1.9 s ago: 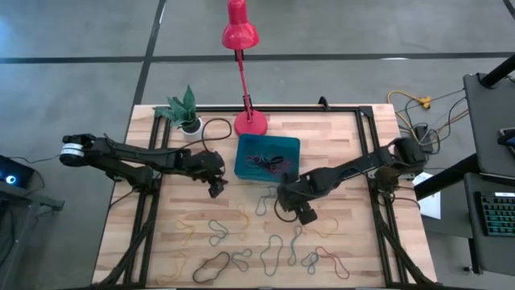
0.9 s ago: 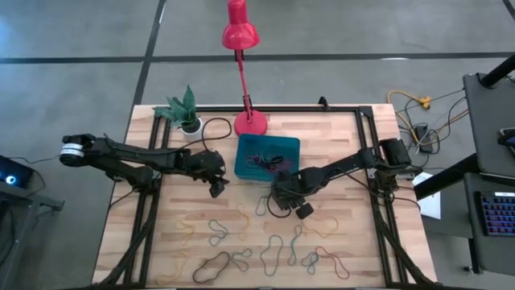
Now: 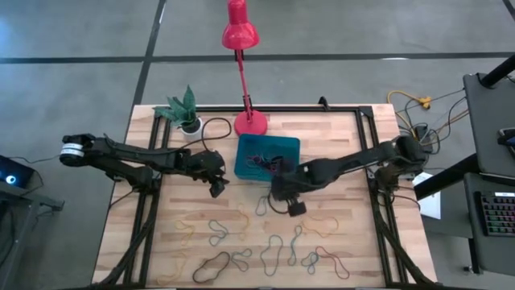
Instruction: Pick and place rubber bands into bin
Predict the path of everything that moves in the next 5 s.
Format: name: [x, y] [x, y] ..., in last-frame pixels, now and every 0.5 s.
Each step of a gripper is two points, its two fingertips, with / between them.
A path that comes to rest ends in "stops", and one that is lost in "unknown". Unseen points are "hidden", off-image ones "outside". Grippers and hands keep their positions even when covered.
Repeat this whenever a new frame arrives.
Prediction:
yellow rubber band: [321, 226] [321, 226] [321, 226] hidden hidden [321, 226] [321, 226] [319, 225] [298, 208] hidden hidden
robot's right gripper: [280, 192]/[280, 192] [281, 156]/[281, 155] [288, 178]/[288, 168] [319, 215]/[319, 203] [320, 226]/[321, 215] [321, 225]/[322, 214] [321, 221]/[321, 219] [319, 223]/[319, 223] [280, 195]/[280, 195] [264, 145]/[265, 145] [270, 173]/[272, 169]

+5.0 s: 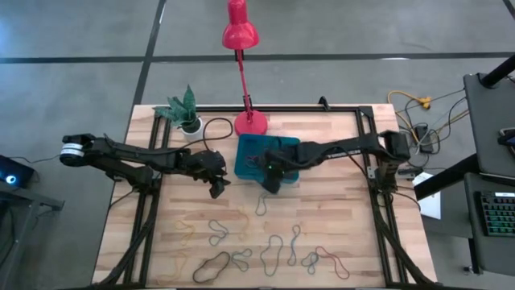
red rubber band: [333, 262] [333, 262] [333, 262] hidden hidden hidden hidden [303, 229] [294, 209] [282, 185] [272, 165]
robot's right gripper: [270, 173]/[272, 169] [291, 194]/[291, 183] [321, 241]/[322, 230] [331, 267]/[331, 255] [332, 265]/[334, 255] [332, 256]/[332, 252] [320, 247]/[320, 247] [298, 205]/[298, 205] [281, 145]/[281, 145] [272, 159]/[273, 158] [276, 169]/[280, 159]

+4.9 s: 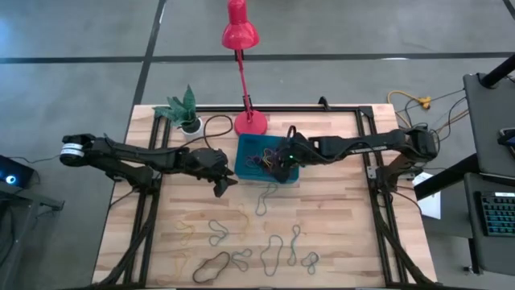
green rubber band: [310, 262] [310, 262] [310, 262] [310, 262] [310, 262] [311, 260] [304, 232] hidden hidden [282, 162] [282, 162]
robot's right gripper: [273, 163]/[278, 154] [302, 209]/[298, 197] [315, 257]/[311, 244] [312, 262]/[310, 250] [316, 255]/[315, 247] [317, 253]/[317, 253] [305, 201]/[305, 201] [284, 159]/[285, 159] [277, 166]/[282, 156] [305, 206]/[299, 195] [301, 233]/[293, 223]

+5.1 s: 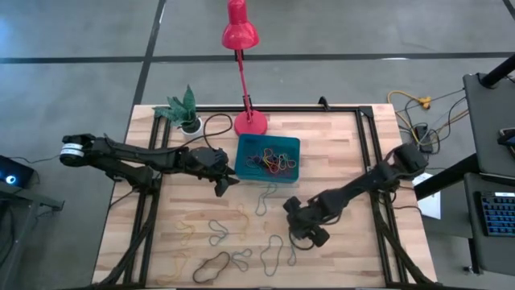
green rubber band: [294, 245] [294, 245] [291, 222] [289, 200] [287, 182] hidden hidden hidden [278, 162] stops
robot's right gripper: [300, 233]/[293, 224] [297, 234]/[291, 226] [295, 231]/[295, 230] [280, 208]/[280, 208] [280, 134]/[280, 134] [269, 157]/[269, 157] [270, 164]/[272, 158] [263, 201]/[260, 192] [267, 204]/[263, 197] [266, 200]/[263, 194] [273, 198]/[273, 198]

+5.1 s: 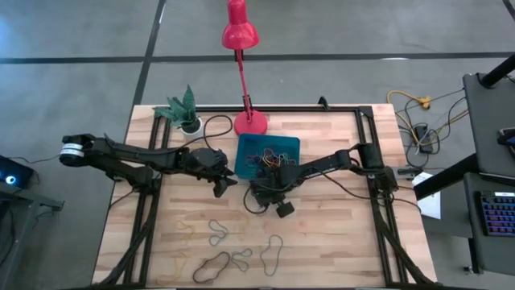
robot's right gripper: [273, 199]/[273, 199] [262, 190]/[262, 190] [266, 199]/[264, 195] [267, 200]/[265, 195] [269, 201]/[269, 201] [259, 192]/[259, 192] [272, 193]/[272, 193] [269, 202]/[267, 197] [270, 200]/[268, 196] [272, 201]/[272, 201] [269, 192]/[269, 192]

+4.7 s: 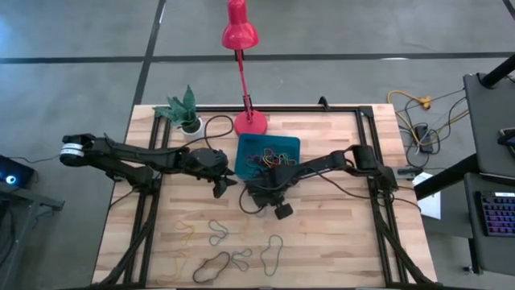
green rubber band: [266, 200] [266, 200] [266, 200] [266, 200] [266, 200] [266, 200] [266, 174] hidden [274, 160] stops
robot's right gripper: [273, 201]/[273, 201] [269, 185]/[269, 185] [277, 203]/[277, 202] [278, 203]/[275, 197] [279, 198]/[278, 197] [279, 200]/[279, 200] [271, 157]/[271, 157] [282, 156]/[283, 153] [283, 192]/[280, 182] [274, 231]/[270, 221] [272, 243]/[271, 232]

